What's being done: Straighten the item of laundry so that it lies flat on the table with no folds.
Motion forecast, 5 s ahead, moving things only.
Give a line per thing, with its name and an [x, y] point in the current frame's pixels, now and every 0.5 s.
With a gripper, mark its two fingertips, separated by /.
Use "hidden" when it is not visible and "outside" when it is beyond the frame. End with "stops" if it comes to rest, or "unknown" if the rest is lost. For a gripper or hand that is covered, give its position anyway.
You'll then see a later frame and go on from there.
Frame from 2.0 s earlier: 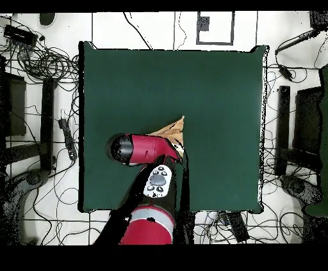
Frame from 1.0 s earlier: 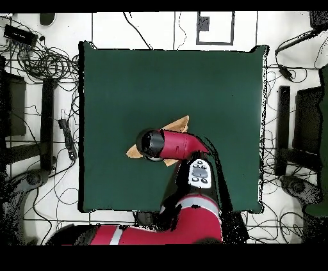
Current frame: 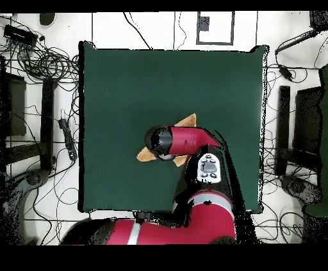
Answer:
orange towel: [173, 142] [185, 142] [187, 141] [187, 141] [190, 139] [194, 136] [197, 133] stops
gripper: [169, 145]/[179, 146] [192, 147]/[202, 148] [207, 143]/[217, 146] [208, 139]/[218, 140] [219, 133]/[229, 133] [218, 119]/[228, 119] [216, 112]/[226, 109] [215, 108]/[224, 104] [213, 104]/[223, 100] [225, 91]/[236, 88] [226, 88]/[239, 85]

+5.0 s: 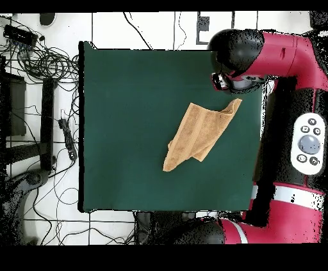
gripper: [226, 88]/[239, 85] [206, 86]/[218, 83] [198, 95]/[208, 92] [194, 111]/[204, 108] [195, 112]/[205, 109] [193, 106]/[204, 104] [186, 108]/[197, 108] [182, 112]/[192, 112] [182, 112]/[192, 113] [186, 112]/[186, 112] [185, 112]/[185, 112]

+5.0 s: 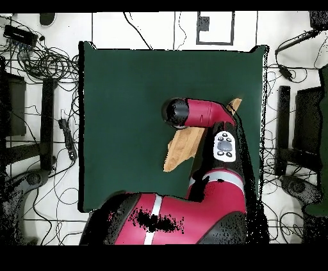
orange towel: [199, 132] [199, 132] [198, 131] [198, 131] [197, 130] [195, 129] [193, 127] [193, 127] [193, 127] [192, 127] [190, 126]
gripper: [185, 112]/[185, 112] [185, 112]/[185, 112] [185, 112]/[185, 112] [185, 112]/[185, 112] [184, 112]/[184, 112] [175, 112]/[175, 112] [166, 114]/[166, 114] [166, 113]/[166, 113] [166, 112]/[166, 112] [165, 111]/[165, 111] [164, 110]/[164, 110]

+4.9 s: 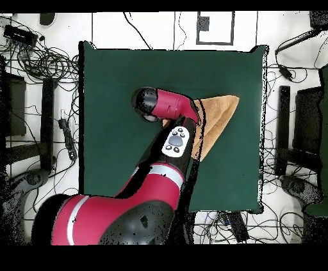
orange towel: [191, 126] [185, 125] [180, 124] [175, 123] [168, 122] [163, 122] [160, 121] [159, 121] stops
gripper: [165, 111]/[165, 111] [155, 109]/[155, 109] [146, 112]/[146, 112] [142, 112]/[142, 112] [132, 110]/[132, 110] [124, 109]/[124, 109] [122, 105]/[122, 105] [119, 101]/[119, 101] [120, 101]/[121, 102] [118, 99]/[124, 106] [117, 98]/[124, 104]

